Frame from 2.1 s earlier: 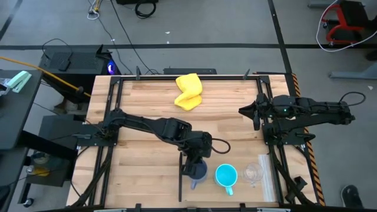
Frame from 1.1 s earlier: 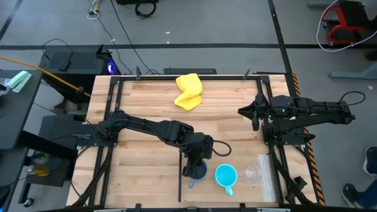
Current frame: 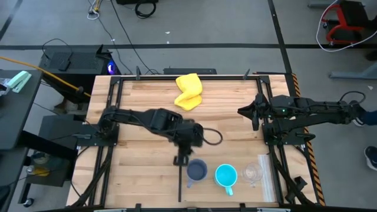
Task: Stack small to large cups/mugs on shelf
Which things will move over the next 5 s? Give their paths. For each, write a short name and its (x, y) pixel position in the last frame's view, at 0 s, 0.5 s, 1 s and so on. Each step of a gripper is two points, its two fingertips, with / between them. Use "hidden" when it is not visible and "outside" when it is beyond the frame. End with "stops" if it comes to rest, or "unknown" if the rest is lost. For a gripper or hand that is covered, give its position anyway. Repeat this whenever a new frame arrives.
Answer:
robot's left gripper: (196, 148)/(195, 155) (183, 125)/(183, 130) (184, 111)/(186, 115) (183, 119)/(184, 123) (168, 115)/(169, 117) (177, 134)/(177, 134) (185, 144)/(185, 144) (188, 146)/(188, 147) (187, 154)/(187, 155) (189, 163)/(189, 163) (188, 167)/(188, 168)
robot's right gripper: (237, 112)/(238, 110) (237, 119)/(236, 117) (241, 111)/(240, 109) (231, 128)/(229, 126) (228, 148)/(226, 145) (207, 169)/(207, 168) (203, 174)/(203, 173) (207, 171)/(207, 171) (207, 169)/(207, 169) stops

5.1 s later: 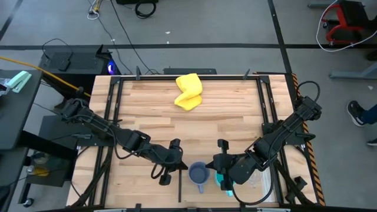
robot's left gripper: (188, 168)/(188, 169) (187, 166)/(187, 167) (184, 154)/(184, 156) stops
robot's right gripper: (206, 166)/(206, 166) (208, 166)/(208, 166) (226, 168)/(226, 168) (231, 177)/(231, 177) (226, 171)/(226, 171) (227, 169)/(227, 169) (227, 166)/(227, 166) (227, 171)/(227, 171) (245, 180)/(245, 180) (243, 188)/(243, 188) (236, 191)/(237, 191)

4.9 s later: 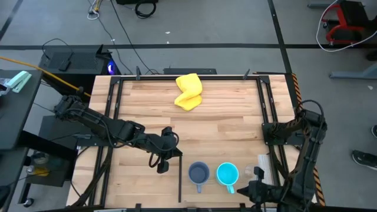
robot's left gripper: (182, 154)/(182, 155) (182, 154)/(182, 155) (182, 154)/(182, 155) (182, 154)/(182, 155) (182, 154)/(182, 155) (182, 154)/(182, 155) (182, 154)/(182, 156) (182, 155)/(182, 156) (182, 154)/(182, 156) (182, 154)/(182, 155) (174, 139)/(174, 140)
robot's right gripper: (238, 191)/(238, 191) (233, 192)/(233, 192) (233, 193)/(233, 193) (233, 194)/(233, 194) (237, 195)/(237, 195) (239, 196)/(239, 196) (248, 188)/(248, 188) (251, 186)/(251, 186) (252, 187)/(252, 187) (249, 181)/(249, 181) (252, 159)/(252, 158)

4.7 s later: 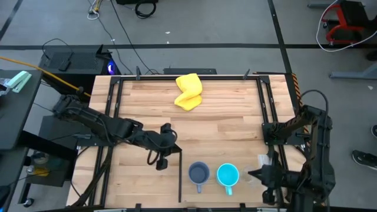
robot's left gripper: (182, 151)/(182, 152) (168, 138)/(167, 139) (162, 148)/(161, 149) (156, 177)/(155, 178) (145, 174)/(143, 176) (125, 154)/(124, 155) (130, 141)/(129, 142) (113, 134)/(111, 135) (106, 135)/(105, 136) (124, 131)/(124, 132) (139, 122)/(139, 123)
robot's right gripper: (249, 174)/(249, 174) (254, 153)/(254, 152) (259, 176)/(259, 175) outside (280, 193)/(279, 192) (281, 153)/(281, 153) (264, 136)/(263, 135) (288, 120)/(287, 119) (299, 116)/(298, 116) (276, 123)/(275, 123) (262, 124)/(261, 123)

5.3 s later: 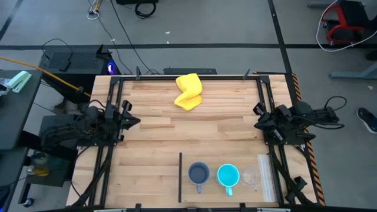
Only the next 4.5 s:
robot's right gripper: (255, 126)/(254, 125) (244, 129)/(244, 129) (241, 132)/(241, 131) (237, 136)/(237, 135) stops

